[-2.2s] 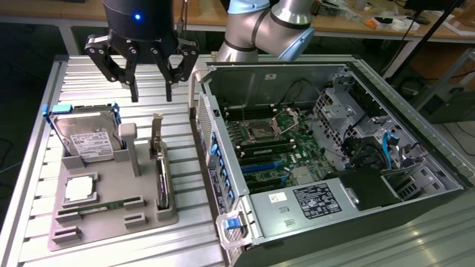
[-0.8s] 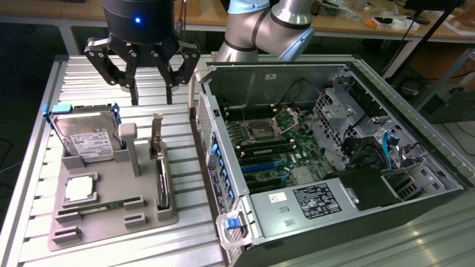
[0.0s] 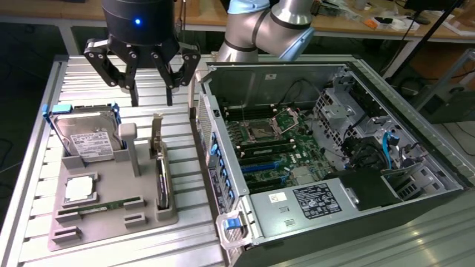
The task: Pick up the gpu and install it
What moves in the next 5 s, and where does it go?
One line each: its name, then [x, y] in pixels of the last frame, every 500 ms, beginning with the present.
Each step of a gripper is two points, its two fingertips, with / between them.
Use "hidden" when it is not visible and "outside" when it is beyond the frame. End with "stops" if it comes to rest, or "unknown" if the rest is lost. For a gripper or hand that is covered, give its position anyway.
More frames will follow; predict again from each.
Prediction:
gripper: [168, 101]/[138, 102] [168, 101]/[138, 102] [168, 101]/[138, 102] [169, 103]/[138, 103] [169, 105]/[138, 106] [169, 108]/[138, 109] [167, 111]/[137, 112] [168, 115]/[137, 116] [168, 118]/[138, 119] stops

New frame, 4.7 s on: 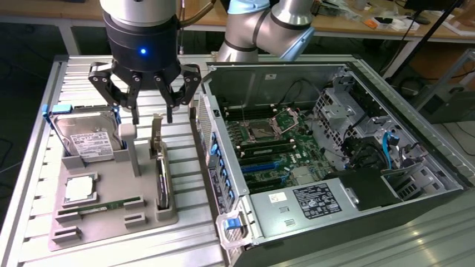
gripper: [168, 118]/[138, 119] [169, 119]/[139, 120] [169, 121]/[139, 122] [169, 123]/[139, 124] [169, 124]/[140, 126] [169, 126]/[140, 127] [169, 126]/[140, 127] [169, 127]/[140, 128] [169, 128]/[140, 130] [170, 130]/[140, 131] [170, 133]/[141, 134]

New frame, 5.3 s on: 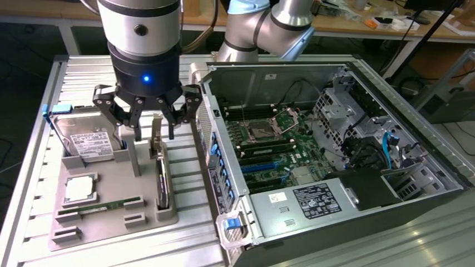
gripper: [170, 134]/[141, 136] [170, 137]/[141, 138] [171, 138]/[142, 140] [172, 140]/[143, 142] [173, 141]/[144, 143] [173, 142]/[145, 144] [174, 143]/[145, 145] stops

